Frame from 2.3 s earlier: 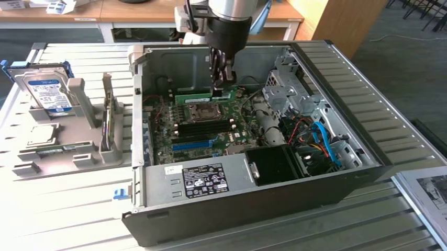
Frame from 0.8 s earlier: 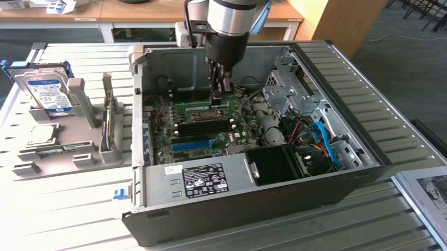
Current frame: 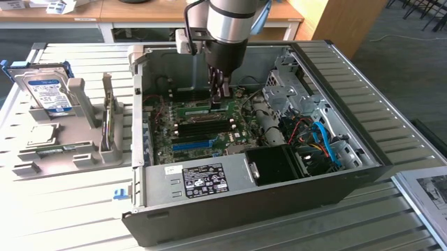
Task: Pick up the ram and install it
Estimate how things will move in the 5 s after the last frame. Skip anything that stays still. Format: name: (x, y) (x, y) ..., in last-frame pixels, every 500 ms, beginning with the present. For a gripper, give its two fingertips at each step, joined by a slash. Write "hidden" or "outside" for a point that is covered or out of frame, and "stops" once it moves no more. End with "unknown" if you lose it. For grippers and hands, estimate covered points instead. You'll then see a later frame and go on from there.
green RAM stick: (203, 111) (203, 113) (203, 115) (203, 117) (203, 119) (204, 120) stops
black robot gripper: (215, 109)/(215, 107) (215, 111)/(215, 109) (215, 114)/(215, 111) (214, 116)/(214, 113) (214, 117)/(214, 114) (214, 119)/(214, 116) stops

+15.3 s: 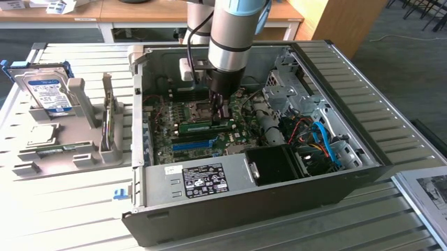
black robot gripper: (216, 126)/(216, 123) (216, 126)/(216, 124) (216, 127)/(216, 124) (216, 127)/(216, 124) (216, 127)/(216, 124) (216, 127)/(216, 124) (216, 127)/(216, 123) (217, 127)/(215, 121) (217, 124)/(216, 118) (217, 121)/(216, 114) (217, 117)/(216, 111)

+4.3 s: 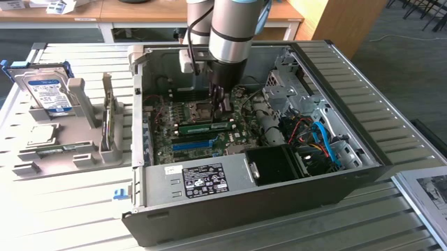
black robot gripper: (217, 122)/(216, 116) (217, 119)/(216, 112) (218, 116)/(216, 109) (218, 112)/(217, 106) (219, 109)/(217, 103) (219, 106)/(217, 100) (219, 103)/(217, 96) (220, 100)/(218, 94) (220, 97)/(218, 91) (221, 94)/(219, 88) (221, 91)/(219, 85)

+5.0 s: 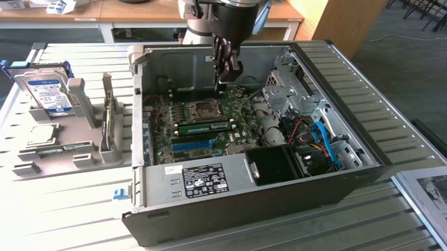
black robot gripper: (221, 91)/(219, 85) (221, 90)/(219, 84) (221, 90)/(219, 83) (221, 89)/(219, 83) (221, 89)/(219, 83) (221, 89)/(220, 83) (221, 87)/(220, 84) (221, 87)/(221, 84) (224, 87)/(223, 84) (228, 87)/(227, 84) (232, 86)/(231, 84)

